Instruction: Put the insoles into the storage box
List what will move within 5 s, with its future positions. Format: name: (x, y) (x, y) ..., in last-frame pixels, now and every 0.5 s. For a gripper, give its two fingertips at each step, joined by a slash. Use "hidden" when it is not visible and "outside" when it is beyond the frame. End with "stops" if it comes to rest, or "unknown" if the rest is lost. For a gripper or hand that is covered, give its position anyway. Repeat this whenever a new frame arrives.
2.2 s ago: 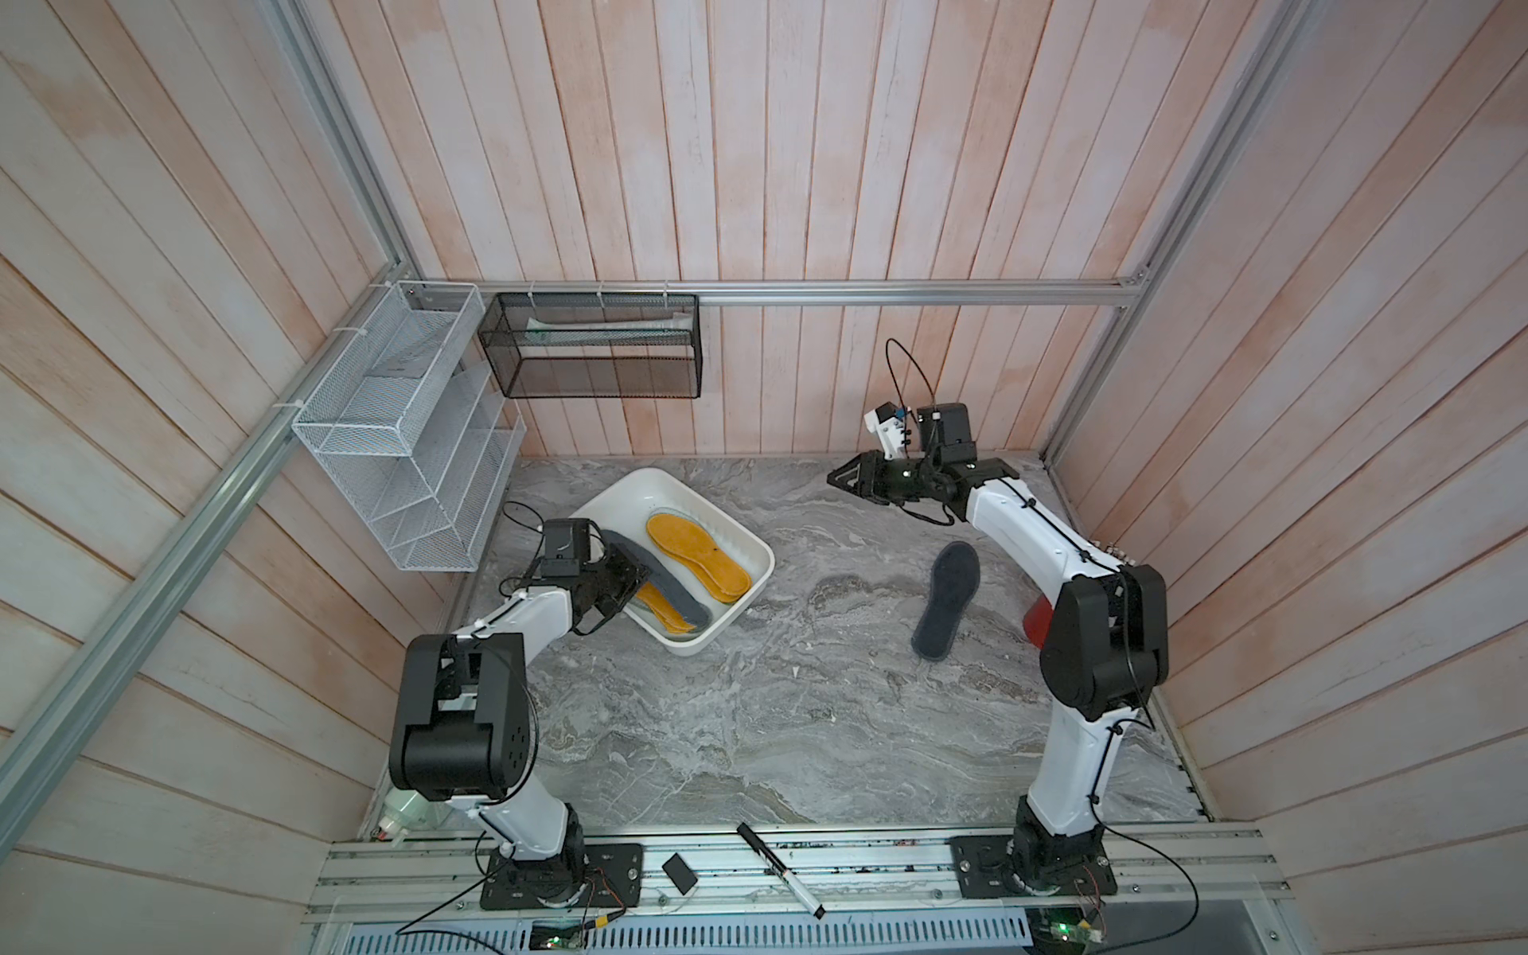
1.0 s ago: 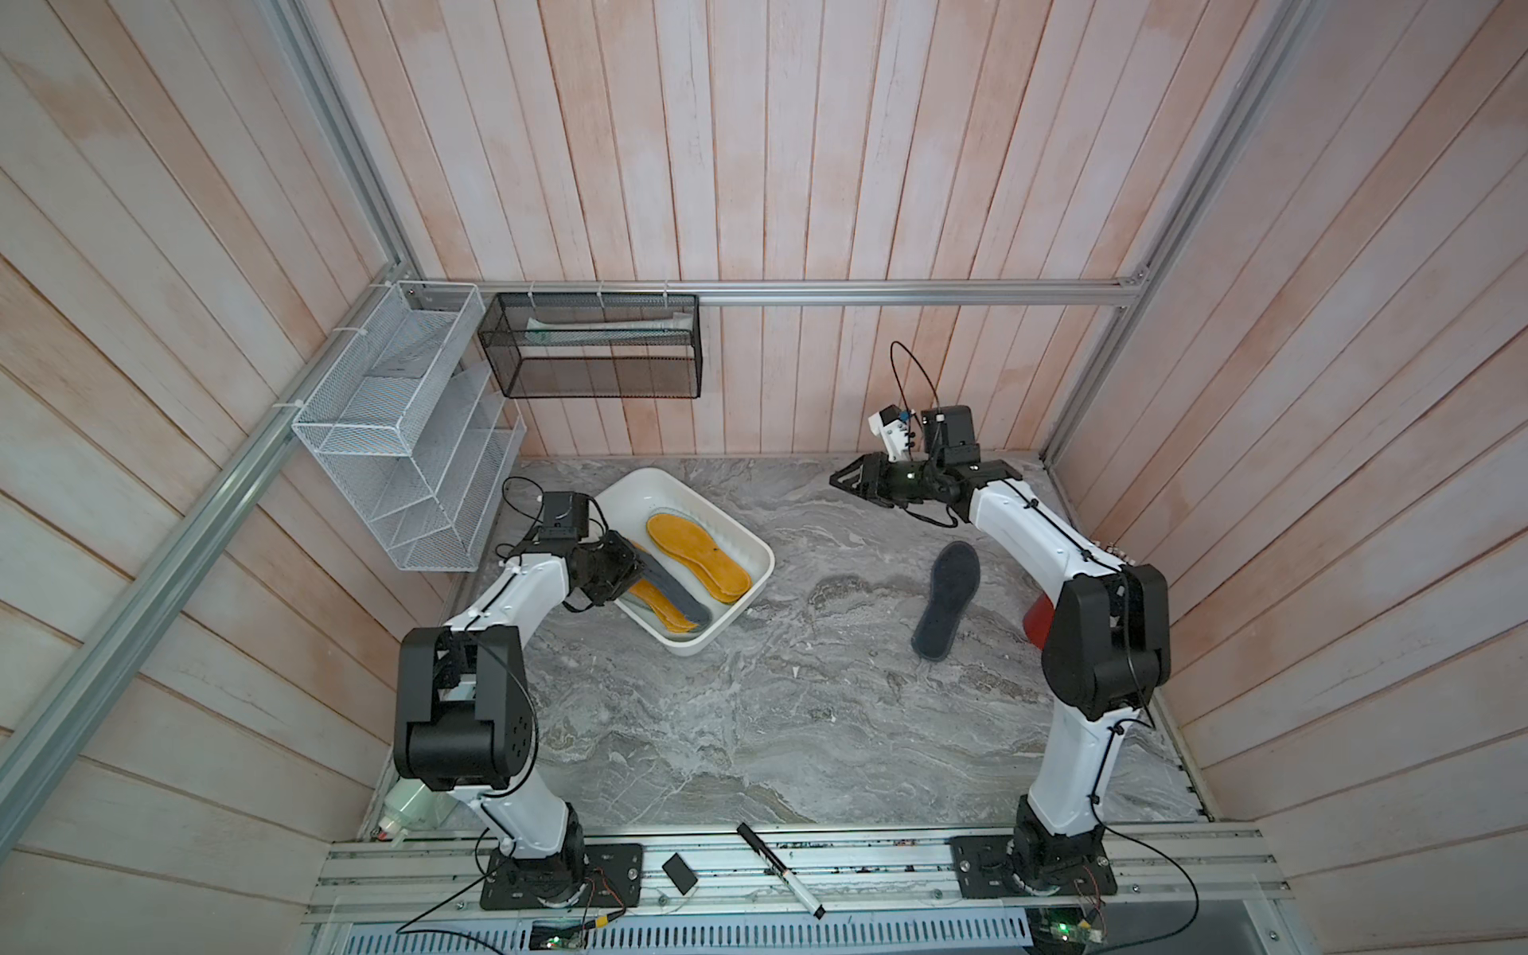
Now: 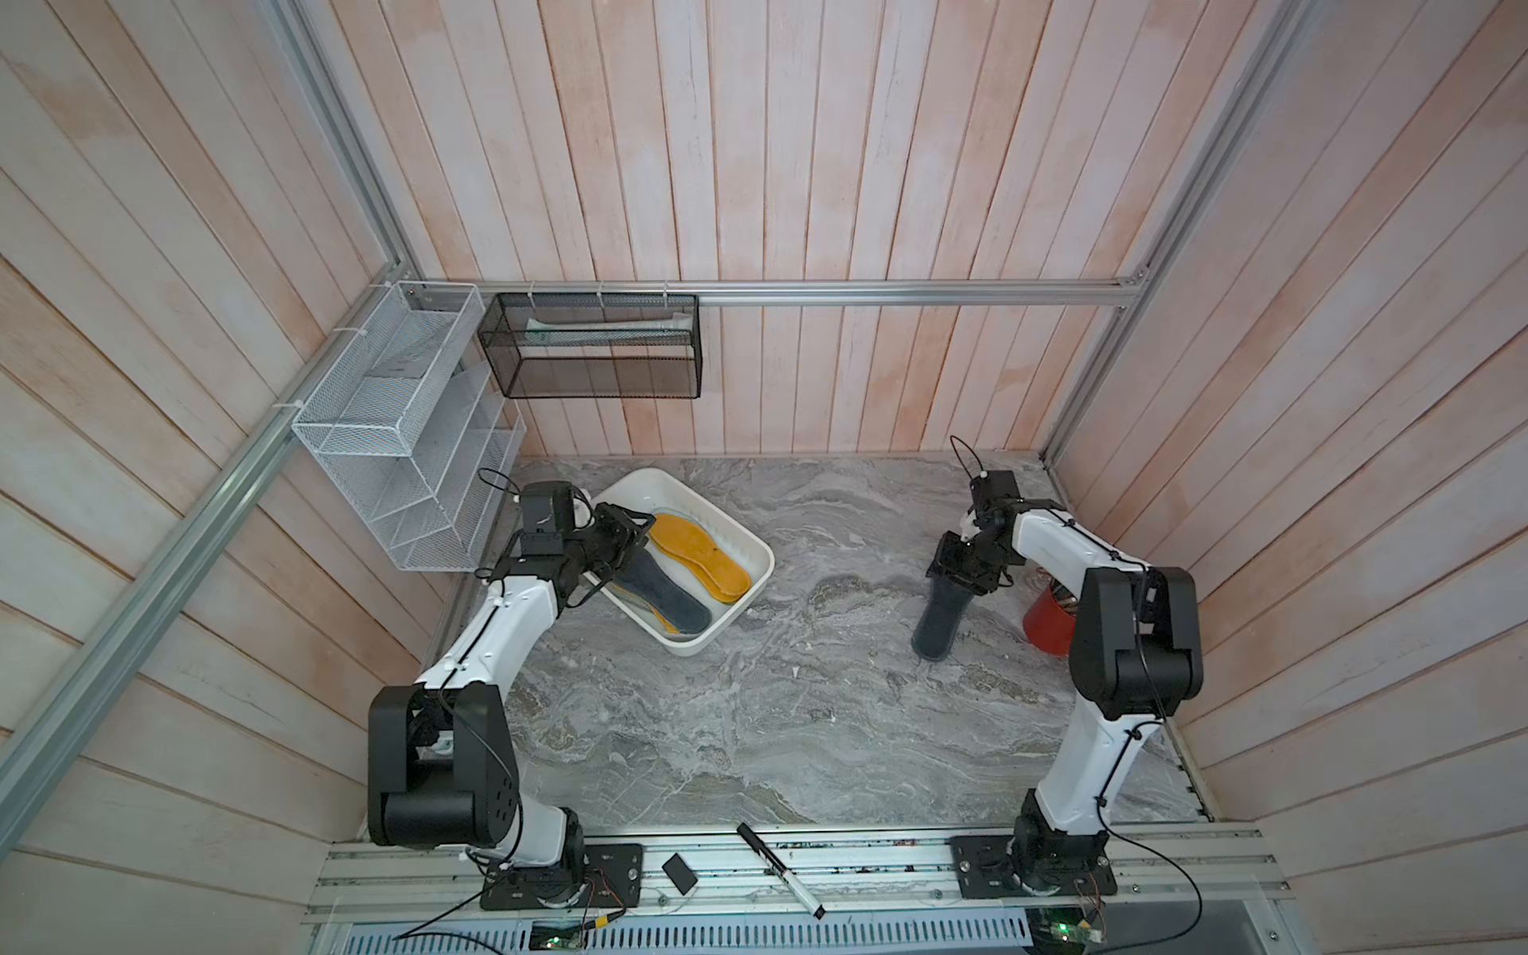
dark grey insole: (946, 599) (946, 599) (908, 605) (879, 609) (879, 609) (879, 609) (879, 609) (888, 609) (883, 606) (879, 592) (864, 530)
robot's left gripper: (647, 535)/(655, 518) (675, 534)/(683, 517) (677, 532)/(685, 515) (679, 532)/(686, 516) (680, 530)/(687, 513) (679, 530)/(687, 513) (679, 531)/(686, 514) (678, 531)/(686, 514) (678, 531)/(685, 514) (678, 530)/(685, 513) (717, 512)/(729, 499)
robot's right gripper: (929, 574)/(953, 586) (930, 588)/(954, 598) (889, 600)/(912, 604) (866, 592)/(888, 587) (912, 576)/(934, 584) (893, 583)/(919, 594) (891, 587)/(921, 594) (911, 588)/(912, 588) (902, 582)/(902, 582) (899, 566)/(899, 566) (887, 501)/(887, 501)

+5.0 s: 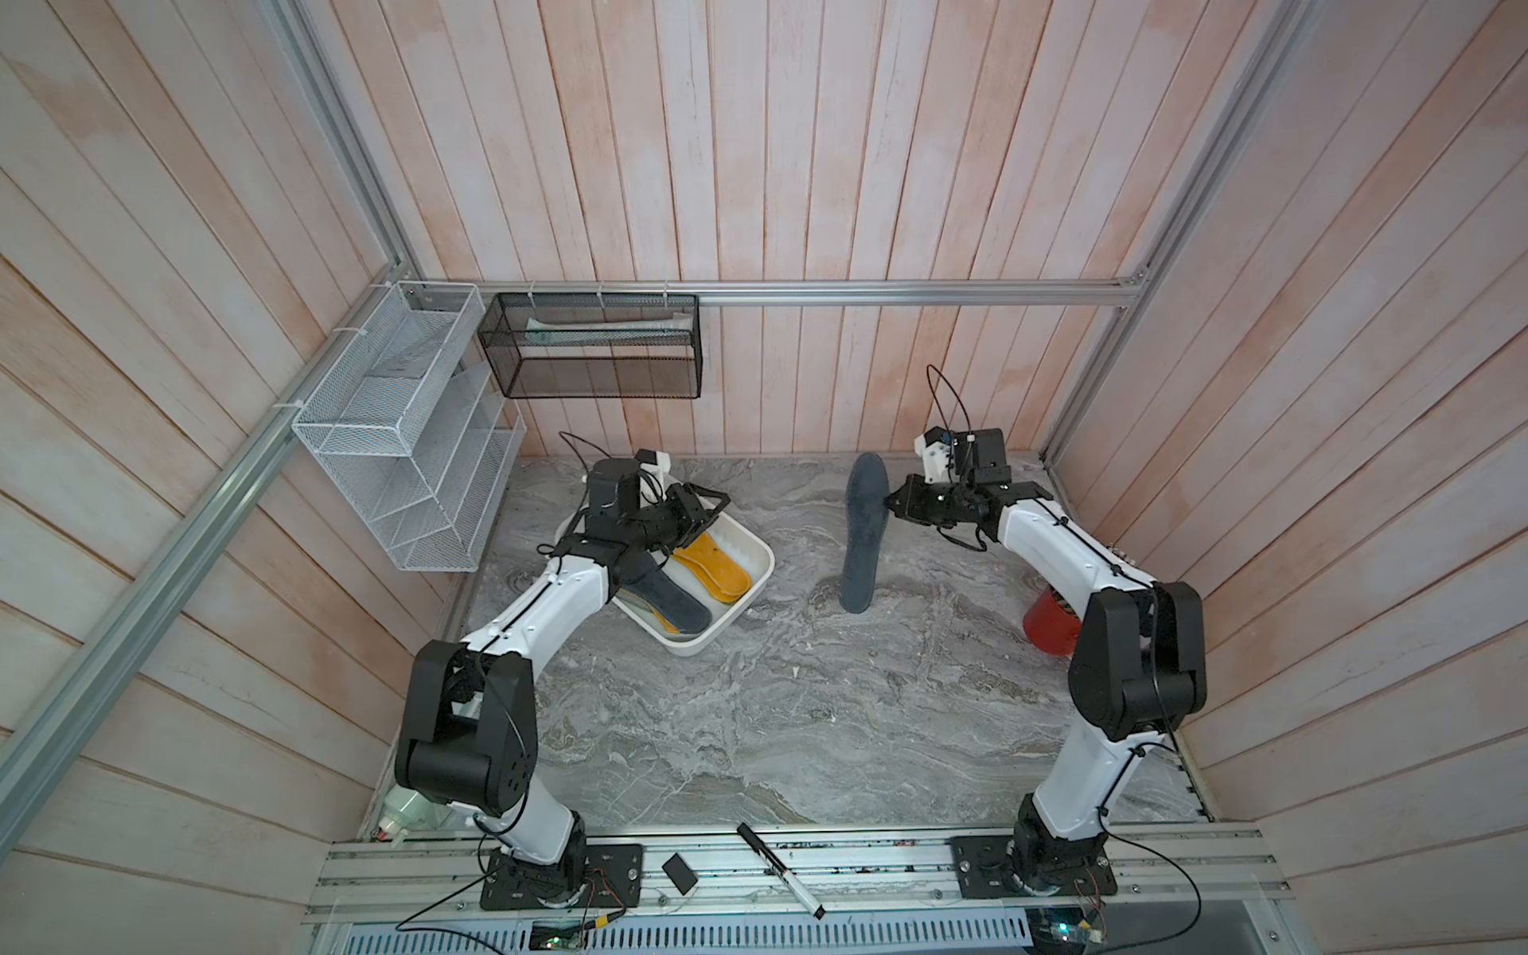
dark grey insole: (864, 530) (831, 508) (821, 513) (819, 513) (774, 516) (713, 511) (684, 516) (686, 528) (691, 529) stops
robot's left gripper: (717, 512)/(729, 499) (787, 510)/(802, 505) (798, 509)/(813, 506) (811, 516)/(817, 515) (787, 526)/(787, 526) (705, 490)/(705, 490) (682, 516)/(682, 515) (684, 523)/(684, 523) (690, 526)/(690, 525) stops
robot's right gripper: (887, 501)/(887, 501) (848, 477)/(848, 477) (841, 479)/(841, 479) (838, 480)/(838, 480) (834, 480)/(843, 481) (843, 482)/(853, 484) (848, 493)/(859, 496) (859, 491)/(872, 495) stops

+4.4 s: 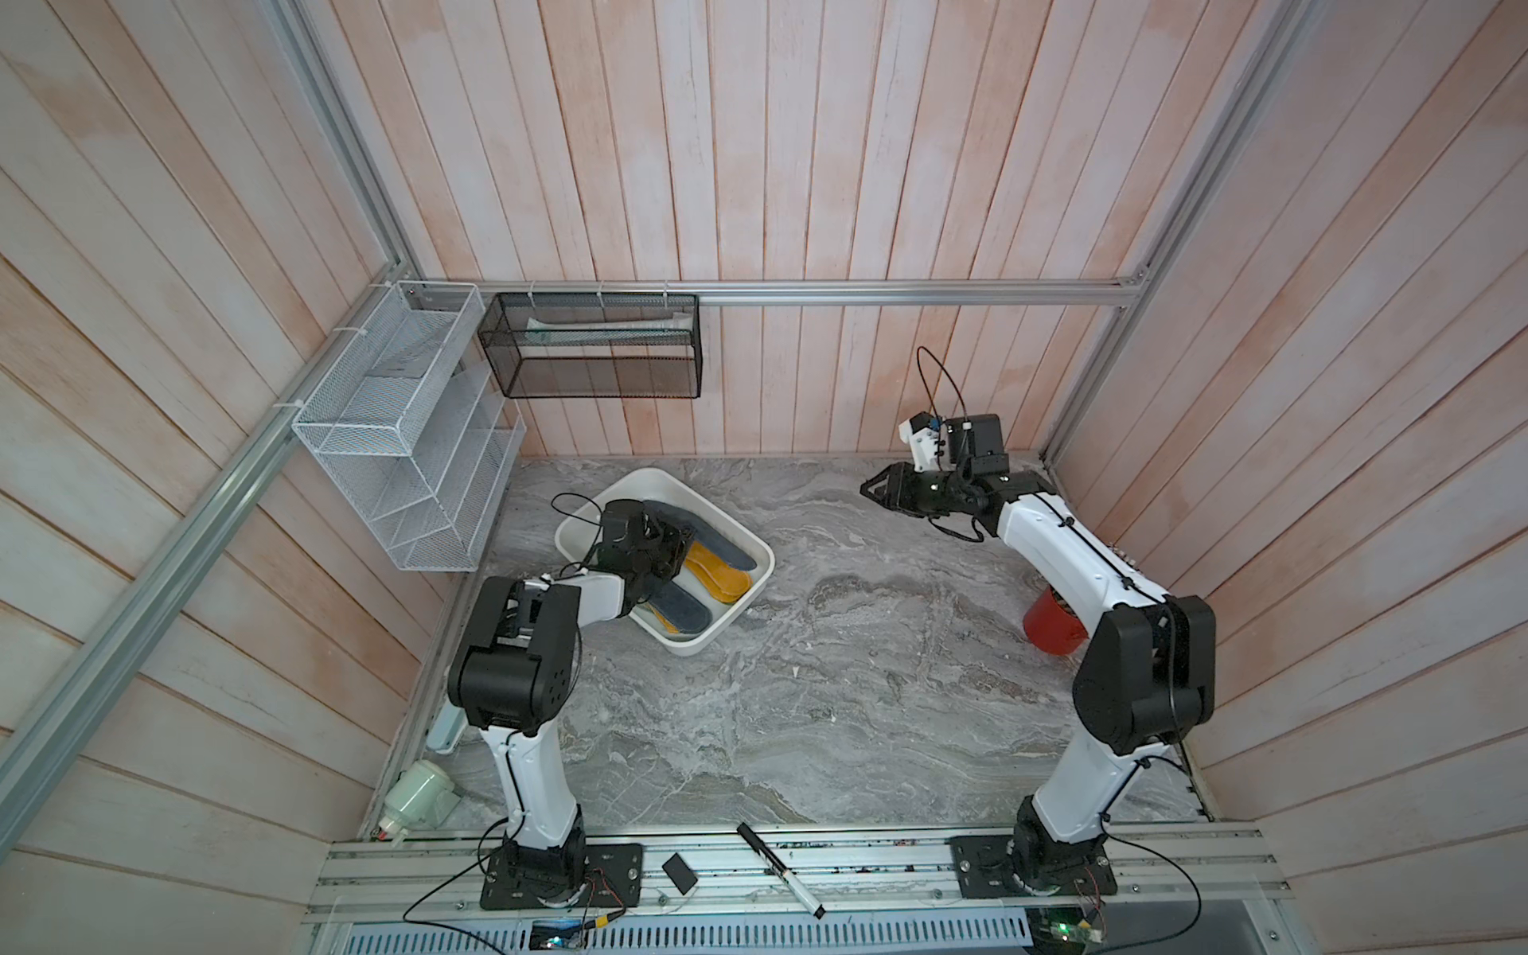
robot's left gripper: (694, 529)/(694, 529) (695, 527)/(696, 524) (697, 535)/(699, 530) (696, 546)/(698, 538) (687, 551)/(690, 542) (684, 546)/(687, 537) (665, 537)/(668, 527) (642, 528)/(668, 489) (571, 550)/(617, 518) (529, 592)/(585, 562) (509, 598)/(565, 568)
robot's right gripper: (862, 489)/(875, 493) (861, 488)/(875, 493) (863, 486)/(877, 491) (863, 486)/(878, 491) (864, 486)/(880, 491) (864, 489)/(881, 495) (863, 497)/(881, 503) (890, 502)/(913, 508) (920, 534)/(951, 533) (973, 537)/(1013, 539) (973, 573)/(1012, 575)

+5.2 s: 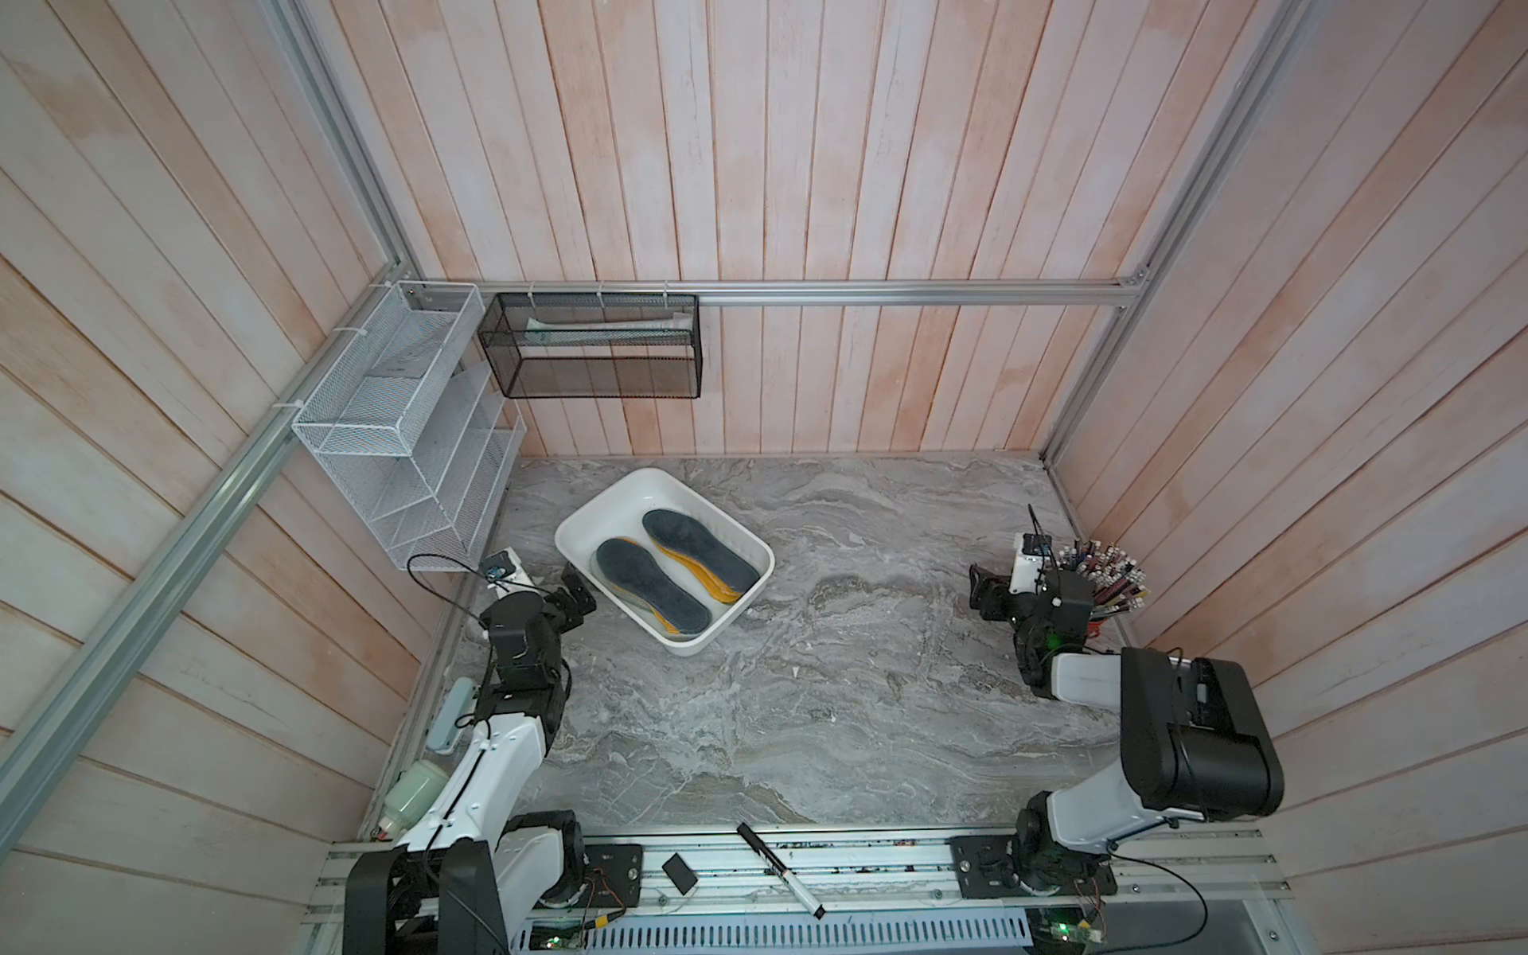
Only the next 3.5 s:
robot's left gripper: (513, 593)/(570, 567) (522, 609)/(579, 586) (536, 586)/(593, 572) (561, 578)/(618, 573) (548, 578)/(607, 568) stops

